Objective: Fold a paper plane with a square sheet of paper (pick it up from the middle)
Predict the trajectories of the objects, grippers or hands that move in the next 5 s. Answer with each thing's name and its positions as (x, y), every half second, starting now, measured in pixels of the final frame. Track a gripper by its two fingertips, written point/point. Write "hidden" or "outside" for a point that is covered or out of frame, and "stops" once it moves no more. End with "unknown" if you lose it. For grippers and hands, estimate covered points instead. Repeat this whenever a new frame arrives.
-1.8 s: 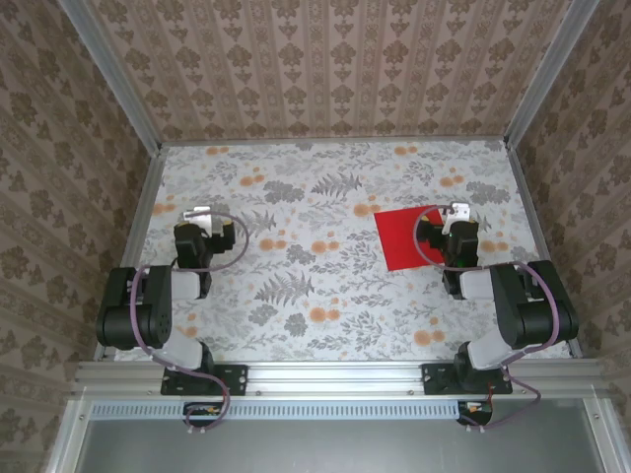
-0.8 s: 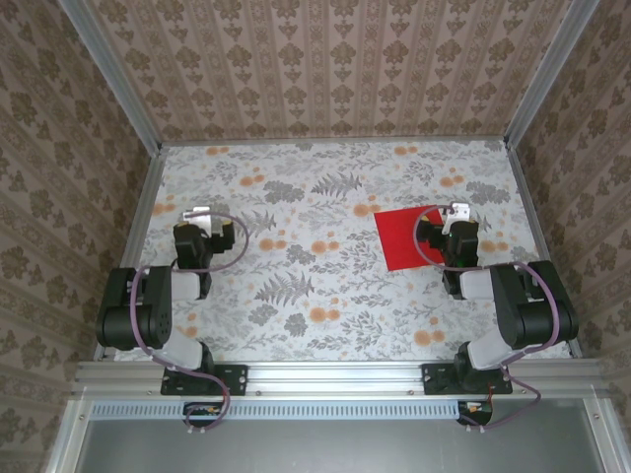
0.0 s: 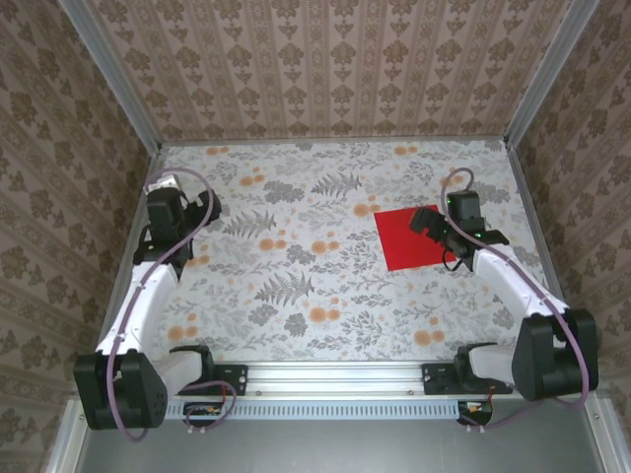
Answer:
red square sheet of paper: (414, 236) (414, 236) (404, 238) (368, 264) (361, 269) (361, 269) (361, 270) (360, 270) (360, 271) (361, 271) (346, 269)
robot's left gripper: (173, 211)/(207, 196) (199, 220)/(230, 207) (202, 223)/(232, 210) (208, 225)/(237, 212) (213, 227)/(241, 214) (216, 230)/(243, 217) (216, 231)/(244, 217) (217, 231)/(245, 218) stops
robot's right gripper: (418, 220)/(449, 235) (384, 230)/(414, 241) (368, 235)/(398, 245) (328, 272)/(360, 275) (341, 270)/(372, 258) (343, 277)/(373, 265) (345, 277)/(372, 267) (344, 275)/(373, 266) (341, 265)/(373, 259) (343, 266)/(369, 262) (339, 265)/(351, 266)

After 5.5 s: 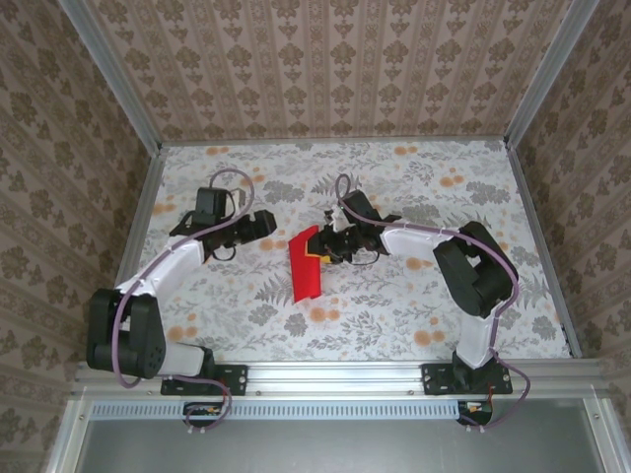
red square sheet of paper: (306, 264) (320, 266) (334, 267) (337, 267) stops
robot's left gripper: (248, 232)/(272, 224) (272, 243)/(291, 236) (288, 248)/(306, 242) (299, 257)/(315, 252) (309, 256)/(323, 252) (310, 254)/(323, 250) (309, 256)/(320, 252) (316, 257)/(326, 254) (313, 257)/(322, 254) (319, 255)/(324, 253) (325, 258)/(327, 258)
robot's right gripper: (306, 253)/(313, 257) (326, 255)/(336, 259) (335, 257)/(354, 261) (344, 255)/(361, 258) (346, 258)/(363, 261) (346, 259)/(364, 263) stops

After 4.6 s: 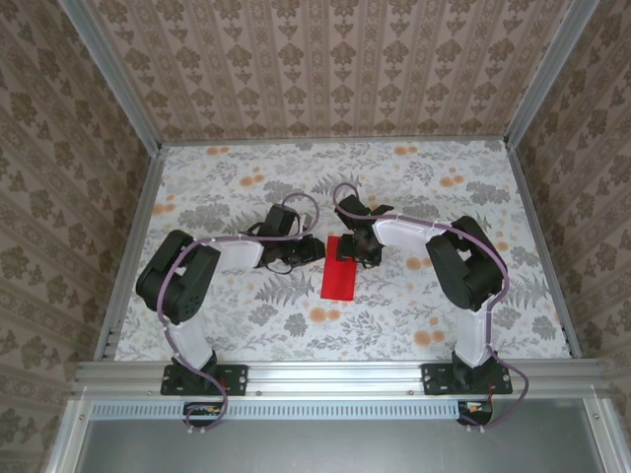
robot's right gripper: (344, 262)/(365, 265) (344, 263)/(365, 265) (345, 263)/(365, 265) (345, 263)/(365, 265) (342, 258)/(364, 262) (345, 253)/(353, 256) (339, 266)/(339, 266) (340, 267)/(340, 267) (353, 270)/(353, 270) (347, 257)/(347, 257) (345, 258)/(345, 258)

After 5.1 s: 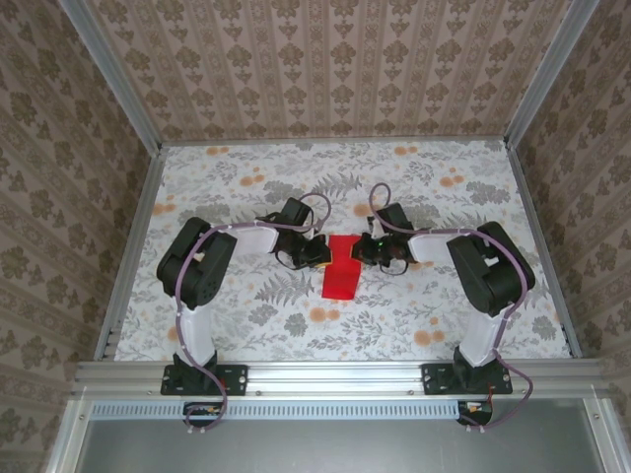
robot's left gripper: (327, 265)/(328, 264) (328, 265)/(328, 264) (328, 265)/(328, 265) (328, 265)/(328, 265) (328, 265)/(328, 265) (328, 265)/(328, 265) (328, 265)/(328, 264) (328, 265)/(328, 264) (328, 263)/(329, 263) (305, 239)/(312, 238) (267, 250)/(276, 246)
robot's right gripper: (353, 256)/(353, 256) (357, 244)/(357, 244) (346, 247)/(346, 247) (365, 236)/(365, 236) (344, 270)/(344, 270) (345, 280)/(345, 280) (354, 294)/(354, 294) (348, 291)/(348, 291) (357, 301)/(357, 301) (347, 253)/(347, 253) (334, 265)/(335, 265)

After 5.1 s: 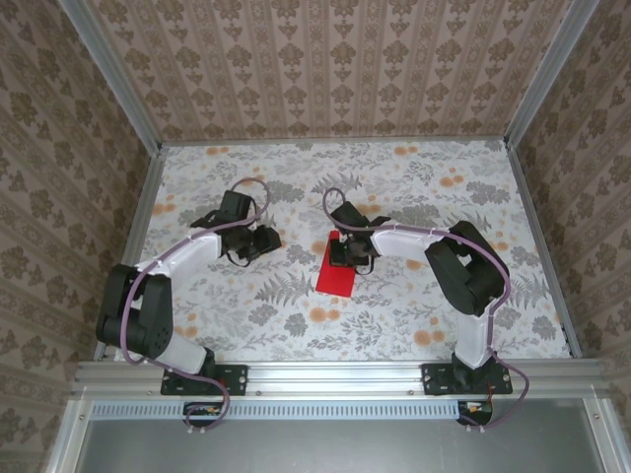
red square sheet of paper: (339, 264) (354, 250) (353, 251) (353, 251) (341, 253) (327, 253) (328, 254) (330, 258) stops
robot's left gripper: (268, 249)/(277, 245) (298, 259)/(307, 256) (336, 260)/(338, 259) (334, 265)/(335, 265) (312, 263)/(312, 263) (302, 261)/(303, 261) (301, 261)/(301, 261) (302, 254)/(303, 254) (323, 269)/(324, 269) stops
robot's right gripper: (336, 262)/(336, 262) (353, 248)/(353, 248) (362, 236)/(367, 239) (374, 238)/(378, 241) (368, 239)/(375, 242) (333, 240)/(338, 241) (338, 242)/(344, 244) (344, 259)/(350, 261) (338, 265)/(339, 266) (332, 269)/(332, 269) (333, 274)/(333, 274)

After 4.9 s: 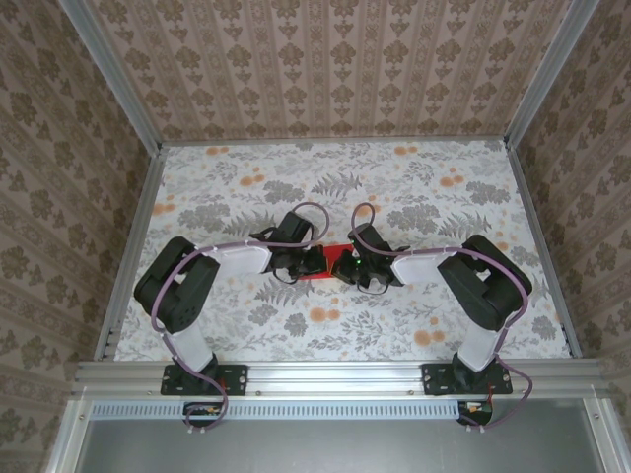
robot's right gripper: (333, 274)/(333, 274) (332, 274)/(332, 274) (332, 274)/(332, 274) (332, 274)/(332, 274) (335, 273)/(335, 273) (369, 265)/(369, 265) (335, 268)/(335, 268) (337, 271)/(337, 271) (371, 267)/(371, 267) (342, 264)/(342, 264) (343, 270)/(343, 270)

